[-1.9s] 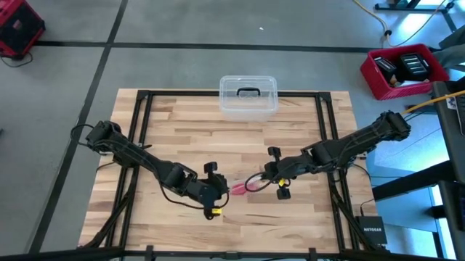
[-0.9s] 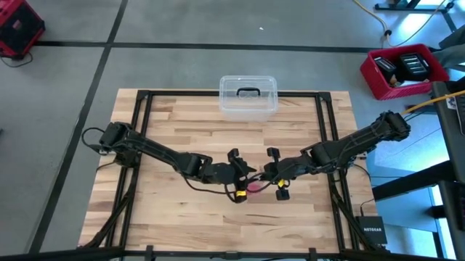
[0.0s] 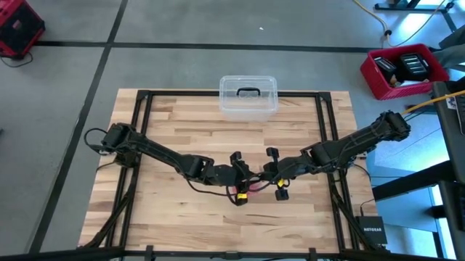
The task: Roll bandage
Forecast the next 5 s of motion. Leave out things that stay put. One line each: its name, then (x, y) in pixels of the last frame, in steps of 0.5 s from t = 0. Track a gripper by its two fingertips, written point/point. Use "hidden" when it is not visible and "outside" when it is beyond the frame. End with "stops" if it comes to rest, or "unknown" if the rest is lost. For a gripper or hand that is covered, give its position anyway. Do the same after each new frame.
zip bag with pink bandage: (248, 185) (250, 184) (252, 183) (256, 182) (266, 179) (262, 183) (257, 186) stops
robot's left gripper: (258, 176)/(259, 180) (257, 178)/(257, 178) (254, 181)/(254, 182) (250, 183)/(250, 184) (240, 187)/(241, 188) (236, 186)/(237, 189) (229, 142)/(231, 151) (229, 127)/(230, 135) (233, 129)/(234, 137) stops
robot's right gripper: (258, 179)/(258, 179) (258, 179)/(258, 179) (259, 180)/(259, 180) (262, 179)/(262, 178) (265, 172)/(265, 172) (265, 173)/(265, 172) (259, 145)/(259, 133) (254, 93)/(257, 82) (248, 93)/(249, 85) (249, 93)/(249, 90) (250, 90)/(250, 89)

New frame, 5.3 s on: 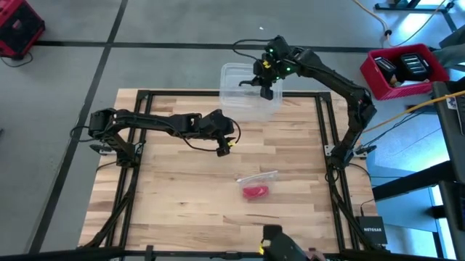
zip bag with pink bandage: (257, 186) (257, 186) (257, 186) (257, 186) (257, 186) (257, 186) (257, 186) (257, 178) (257, 157) (257, 135) (261, 95)
clear lid with black handle: (251, 86) (265, 115) (279, 138) (278, 146) (278, 153) stops
robot's left gripper: (233, 130)/(234, 138) (229, 139)/(231, 147) (226, 154)/(228, 162) (230, 155)/(231, 164) (230, 155)/(232, 164) (229, 156)/(230, 165) (229, 156)/(231, 165) (229, 156)/(231, 165) (228, 156)/(229, 165) (223, 145)/(225, 154) (221, 136)/(225, 144)
robot's right gripper: (252, 84)/(252, 83) (265, 107)/(265, 105) (280, 138)/(280, 137) (277, 147)/(277, 145) (279, 154)/(280, 148) (283, 176)/(281, 168) (272, 183)/(270, 173) (269, 187)/(267, 177) (262, 178)/(262, 177) (263, 143)/(263, 143) (271, 88)/(272, 88)

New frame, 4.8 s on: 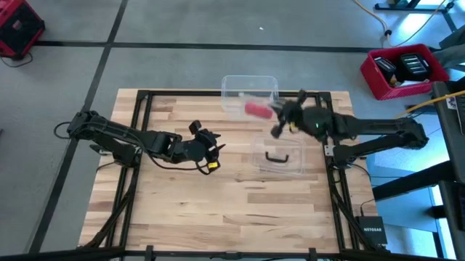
zip bag with pink bandage: (259, 107) (264, 78) (266, 84) (262, 91) (264, 94) (264, 94) (259, 97) stops
robot's left gripper: (221, 136)/(225, 145) (221, 136)/(225, 144) (221, 136)/(225, 144) (221, 136)/(225, 144) (221, 136)/(225, 144) (221, 135)/(225, 144) (221, 135)/(225, 143) (221, 136)/(225, 144) (229, 149)/(231, 157) (232, 156)/(234, 164) (230, 162)/(233, 169)
robot's right gripper: (269, 105)/(269, 105) (272, 77)/(272, 77) (274, 85)/(274, 85) (271, 91)/(272, 91) (274, 92)/(276, 93) (272, 94)/(278, 95) (269, 91)/(276, 92) (270, 92)/(277, 89) (284, 143)/(286, 137) (281, 160)/(283, 153) (269, 166)/(271, 159)

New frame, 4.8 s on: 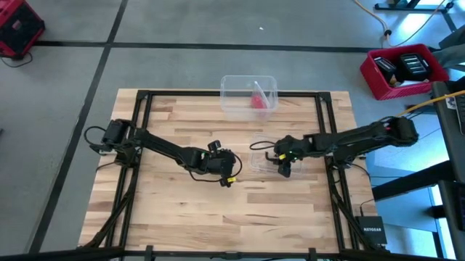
clear lid with black handle: (277, 154) (262, 161) (255, 177) (248, 189) (249, 190) (249, 191) (249, 191) (247, 191) (243, 166) (244, 150) (245, 138)
robot's left gripper: (231, 157)/(233, 164) (223, 167)/(226, 174) (220, 159)/(225, 165) (218, 168)/(222, 174) (218, 175)/(222, 180) (222, 179)/(226, 184) (223, 179)/(226, 184) (223, 176)/(226, 182) (218, 155)/(221, 163) (219, 154)/(221, 163) (206, 133)/(210, 142)
robot's right gripper: (274, 163)/(276, 156) (259, 170)/(260, 164) (270, 168)/(272, 161) (282, 190)/(284, 185) (280, 192)/(284, 189) (276, 190)/(280, 186) (269, 187)/(270, 183) (266, 190)/(266, 189) (261, 172)/(261, 170) (267, 147)/(267, 146) (266, 148)/(267, 146)

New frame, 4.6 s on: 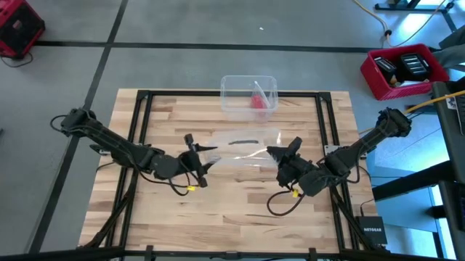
clear lid with black handle: (244, 147) (245, 136) (246, 125) (245, 117) (239, 119) (237, 123) (236, 122) (236, 118) (230, 97) (225, 71) (234, 71)
robot's left gripper: (219, 151)/(221, 160) (203, 129)/(207, 138) (202, 125)/(207, 135) (229, 126)/(230, 135) (238, 122)/(238, 131) (239, 124)/(239, 133) (238, 127)/(238, 134) (238, 125)/(238, 128) (231, 107)/(231, 108) (216, 79)/(217, 80) (220, 73)/(220, 74)
robot's right gripper: (267, 146)/(267, 145) (267, 147)/(267, 146) (280, 130)/(281, 129) (270, 133)/(271, 132) (264, 133)/(265, 132) (263, 136)/(264, 134) (262, 135)/(263, 133) (266, 132)/(269, 128) (287, 149)/(293, 141) (287, 154)/(291, 145) (286, 133)/(290, 127)

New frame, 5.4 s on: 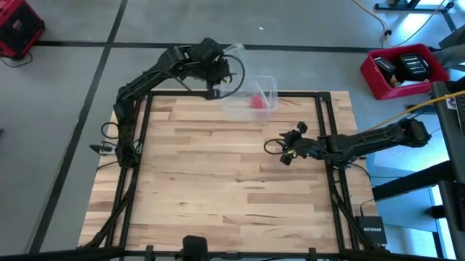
zip bag with pink bandage: (259, 98) (259, 98) (259, 98) (257, 99) (254, 100) (253, 100) (253, 100) (251, 102) (249, 104) stops
clear lid with black handle: (236, 76) (239, 83) (241, 85) (243, 85) (243, 86) (231, 78) (227, 80) (238, 88) (239, 94) stops
clear plastic box: (249, 99) (249, 99) (249, 99) (247, 99) (243, 100) (243, 100) (243, 100) (241, 101) (239, 102) stops
robot's left gripper: (220, 78)/(220, 79) (226, 81)/(225, 82) (228, 81)/(228, 82) (233, 82)/(233, 83) (232, 82)/(232, 83) (222, 77)/(223, 78) (218, 80)/(218, 81) (230, 86)/(230, 87) (236, 90)/(236, 92) stops
robot's right gripper: (277, 140)/(280, 134) (277, 134)/(281, 128) (284, 109)/(289, 104) (271, 103)/(275, 98) (269, 103)/(272, 98) (269, 105)/(273, 99) (269, 105)/(272, 100) (265, 108)/(268, 102) stops

